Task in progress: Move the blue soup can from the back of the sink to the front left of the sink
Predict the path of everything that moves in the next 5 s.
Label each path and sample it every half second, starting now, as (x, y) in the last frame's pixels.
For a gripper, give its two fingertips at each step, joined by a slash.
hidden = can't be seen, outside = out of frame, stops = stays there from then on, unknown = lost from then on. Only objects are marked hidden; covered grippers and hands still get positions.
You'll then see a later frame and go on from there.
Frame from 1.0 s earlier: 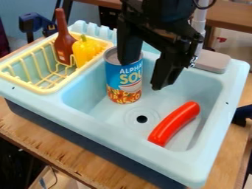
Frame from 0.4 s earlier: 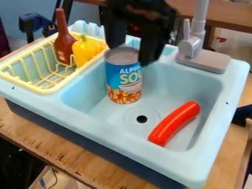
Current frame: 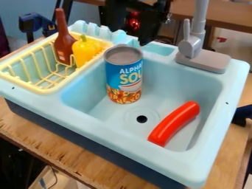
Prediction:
blue soup can: (124, 75) (124, 75) (124, 75) (124, 75) (124, 75) (123, 75) (119, 80) (113, 86) (109, 91) (106, 97) (102, 103)
black robot gripper: (115, 30)/(143, 44) (111, 24)/(138, 36) (108, 32)/(132, 42) (114, 33)/(136, 41) (119, 38)/(141, 45) (119, 44)/(142, 51) (116, 53)/(139, 60) (112, 62)/(137, 70) (109, 64)/(135, 73) (108, 58)/(133, 65) (106, 51)/(132, 58)

